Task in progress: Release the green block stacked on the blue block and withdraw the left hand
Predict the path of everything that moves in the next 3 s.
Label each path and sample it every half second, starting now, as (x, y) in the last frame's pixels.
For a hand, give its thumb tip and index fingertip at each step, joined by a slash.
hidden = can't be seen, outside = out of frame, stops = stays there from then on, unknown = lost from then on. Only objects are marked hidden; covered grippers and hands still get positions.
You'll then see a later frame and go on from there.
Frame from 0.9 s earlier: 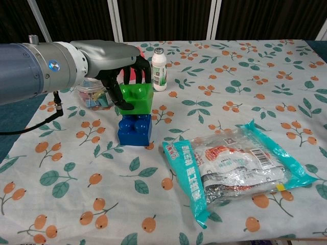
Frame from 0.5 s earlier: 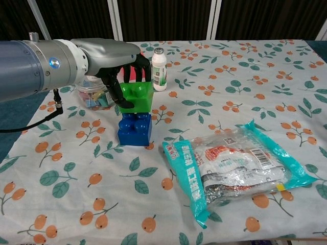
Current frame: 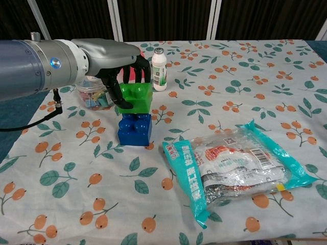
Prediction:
green toy block: (135, 98) (135, 101) (135, 107) stops
left robot hand: (131, 107)/(148, 82) (132, 109)/(148, 85) (132, 116)/(148, 92) (130, 118)/(147, 91) (122, 112)/(148, 69) (82, 106)/(113, 47) (28, 103)/(58, 34)

